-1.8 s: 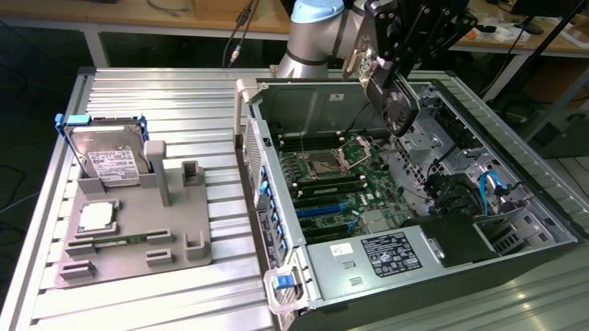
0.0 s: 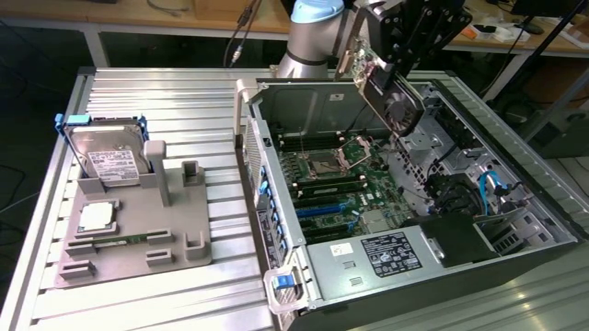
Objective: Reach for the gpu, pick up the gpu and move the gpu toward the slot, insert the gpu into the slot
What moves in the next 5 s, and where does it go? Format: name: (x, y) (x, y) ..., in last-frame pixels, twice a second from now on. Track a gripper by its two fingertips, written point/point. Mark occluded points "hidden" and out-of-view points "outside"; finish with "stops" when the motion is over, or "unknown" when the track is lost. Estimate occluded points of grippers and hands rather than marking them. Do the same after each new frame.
graphics card: (386, 92) (384, 91) (382, 91) (380, 90) (378, 90) (376, 91) (373, 92) (371, 93) (369, 94) (368, 96) (366, 98)
gripper: (394, 79)/(383, 81) (392, 80)/(383, 82) (391, 80)/(382, 84) (390, 81)/(382, 85) (388, 82)/(382, 87) (387, 83)/(382, 88) (386, 83)/(382, 89) (385, 84)/(382, 91) (383, 85)/(382, 93) stops

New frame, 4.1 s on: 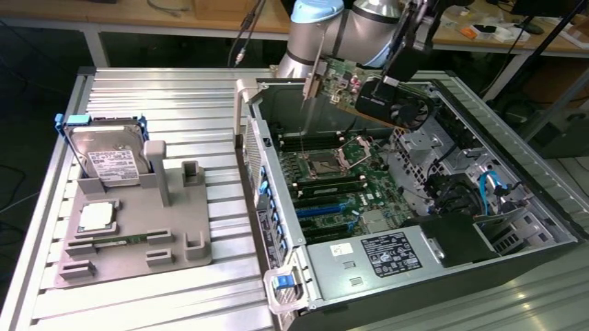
graphics card: (369, 95) (368, 97) (366, 99) (365, 101) (363, 103) (362, 106) (361, 109) (361, 112) (361, 115) (361, 118) (361, 121)
gripper: (383, 86)/(382, 93) (382, 87)/(382, 95) (381, 88)/(382, 96) (380, 90)/(383, 98) (379, 91)/(383, 100) (378, 93)/(383, 101) (378, 94)/(384, 102) (388, 95)/(394, 104) (387, 96)/(394, 105) (384, 101)/(390, 110) (381, 106)/(387, 115)

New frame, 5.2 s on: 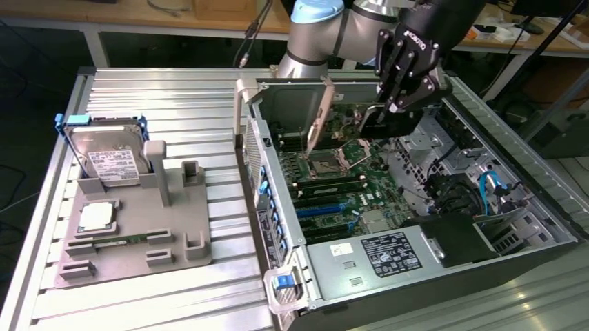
graphics card: (361, 122) (358, 128) (355, 133) (352, 138) (348, 143) (345, 147) (343, 151) (341, 154) (339, 159) (336, 163) (334, 167)
gripper: (379, 108)/(385, 117) (376, 113)/(381, 122) (373, 119)/(379, 128) (369, 124)/(374, 133) (363, 129)/(367, 138) (360, 132)/(364, 141) (358, 135)/(362, 144) (355, 140)/(359, 148) (352, 145)/(357, 153) (349, 148)/(353, 156) (347, 153)/(351, 162)

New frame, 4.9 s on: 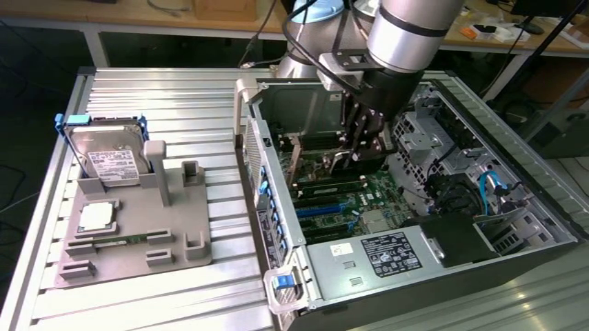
graphics card: (334, 166) (333, 170) (333, 173) (332, 177) (330, 180) (326, 186) (323, 192) (321, 193) stops
gripper: (347, 153)/(351, 161) (346, 156)/(350, 165) (346, 162)/(350, 170) (346, 165)/(350, 173) (344, 169)/(348, 177) (339, 175)/(343, 183) (338, 180)/(342, 189) (335, 182)/(338, 191) stops

